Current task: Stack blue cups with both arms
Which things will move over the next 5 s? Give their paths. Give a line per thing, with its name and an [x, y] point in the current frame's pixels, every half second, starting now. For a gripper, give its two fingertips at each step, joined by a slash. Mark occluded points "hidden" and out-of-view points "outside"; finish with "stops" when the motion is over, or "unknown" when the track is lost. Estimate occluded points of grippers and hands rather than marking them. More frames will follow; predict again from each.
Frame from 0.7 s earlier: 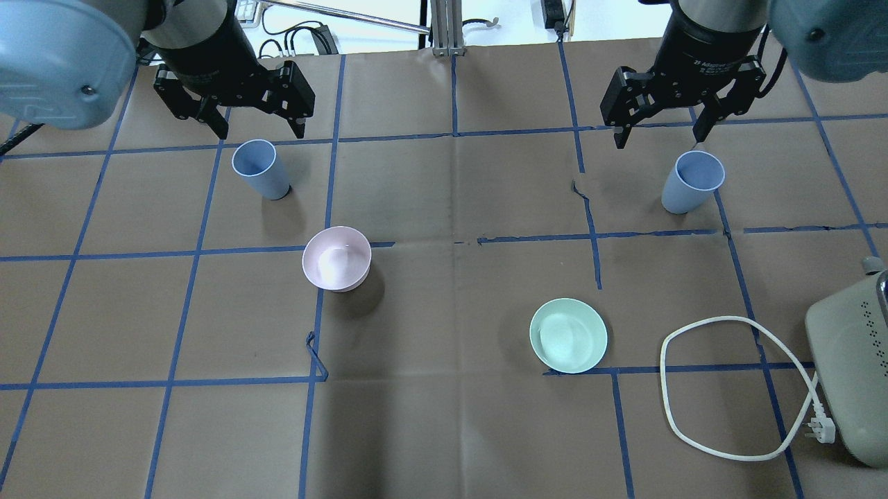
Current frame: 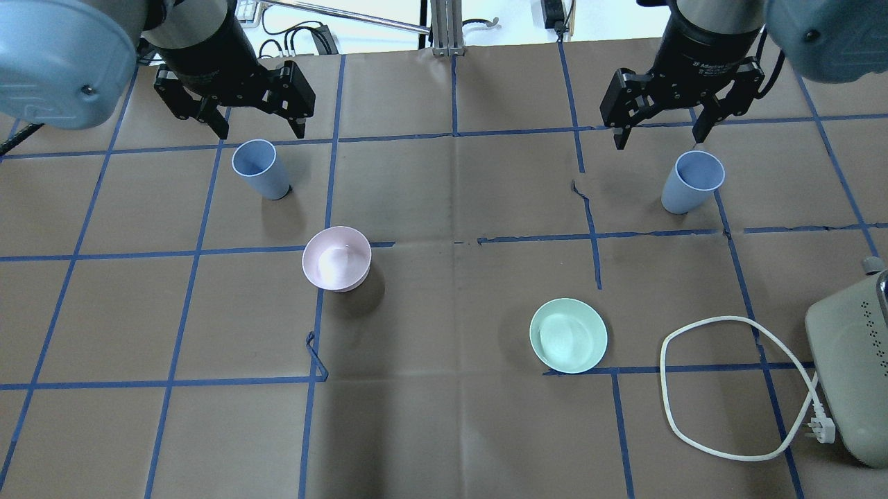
blue plastic cup: [262, 169] [262, 169] [262, 169] [262, 169] [262, 169] [262, 169] [262, 169] [267, 167] [311, 151] [401, 154] [442, 162]
blue plastic cup: [692, 182] [692, 182] [692, 182] [692, 182] [692, 182] [697, 175] [704, 167] [722, 136] [723, 133] [718, 133] [706, 131]
robot's left gripper: [229, 133]/[299, 132] [228, 138]/[298, 137] [228, 139]/[295, 137] [230, 134]/[289, 132] [241, 139]/[292, 136] [255, 156]/[303, 153] [268, 166]/[301, 164] [282, 161]/[286, 161] [319, 143]/[321, 143] [423, 143]/[425, 142] [454, 157]/[459, 156]
robot's right gripper: [620, 145]/[692, 139] [657, 127]/[725, 122] [722, 117]/[782, 108] [725, 142]/[778, 134] [703, 180]/[752, 173] [708, 186]/[736, 182] [729, 154]/[731, 154] [751, 121]/[754, 121] [756, 120]/[759, 120] [749, 120]/[752, 120] [743, 119]/[746, 119]

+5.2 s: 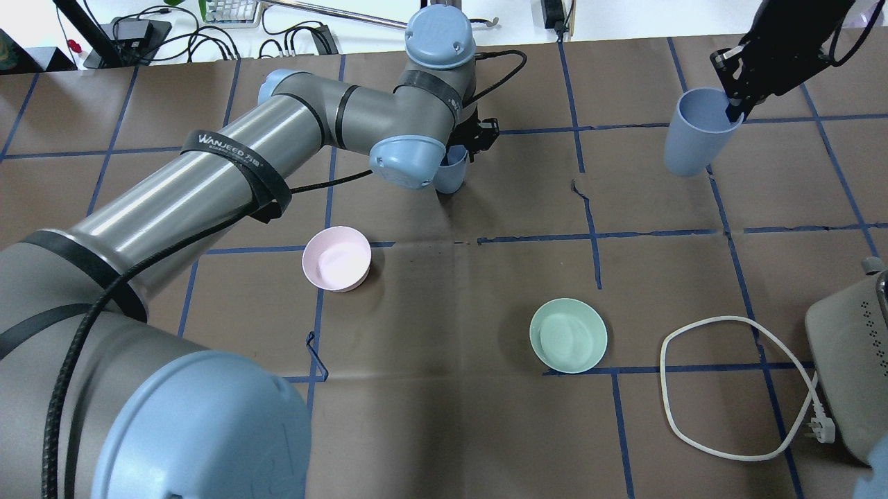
blue plastic cup: [701, 130] [664, 124] [589, 111] [513, 98] [463, 96] [433, 123] [434, 130] [437, 140] stops
robot's left gripper: [450, 158]/[465, 155] [420, 139]/[472, 133] [346, 131]/[407, 132] [250, 134]/[318, 134] [219, 147]/[289, 145] stops
robot's right gripper: [732, 118]/[735, 118] [696, 114]/[699, 113] [628, 105]/[631, 105] [540, 91]/[543, 91] [477, 97]/[480, 97] [456, 118]/[458, 118] [457, 130]/[459, 131] [457, 135]/[460, 135] [457, 118]/[476, 122] [482, 83]/[541, 93] [570, 112]/[639, 118]

